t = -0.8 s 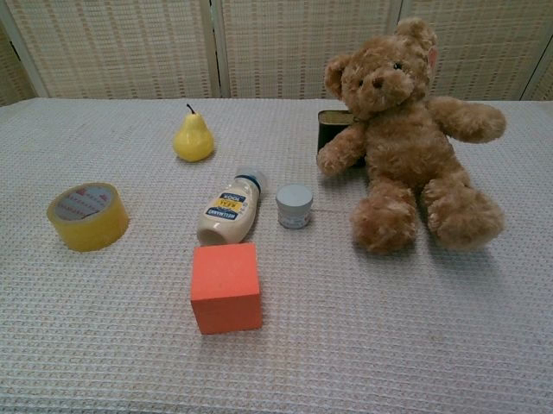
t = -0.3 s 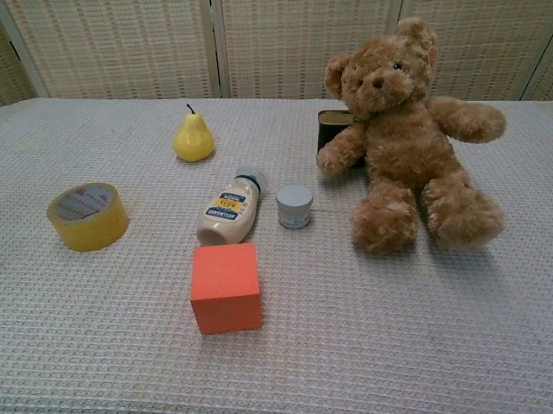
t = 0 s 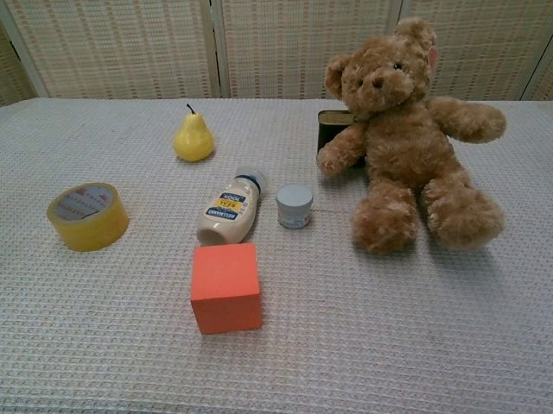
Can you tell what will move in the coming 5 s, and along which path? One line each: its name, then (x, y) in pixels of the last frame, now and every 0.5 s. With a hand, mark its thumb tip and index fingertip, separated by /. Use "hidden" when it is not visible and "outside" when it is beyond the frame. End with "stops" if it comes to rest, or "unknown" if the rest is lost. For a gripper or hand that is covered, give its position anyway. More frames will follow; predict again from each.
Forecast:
black and silver robot hand: outside (551, 131)/(548, 85) (509, 142)/(506, 97) (496, 144)/(487, 102) (477, 150)/(469, 107) (483, 144)/(483, 112) (482, 143)/(484, 112) (488, 136)/(489, 105) (496, 129)/(497, 98) (495, 135)/(497, 104) (486, 143)/(489, 111)

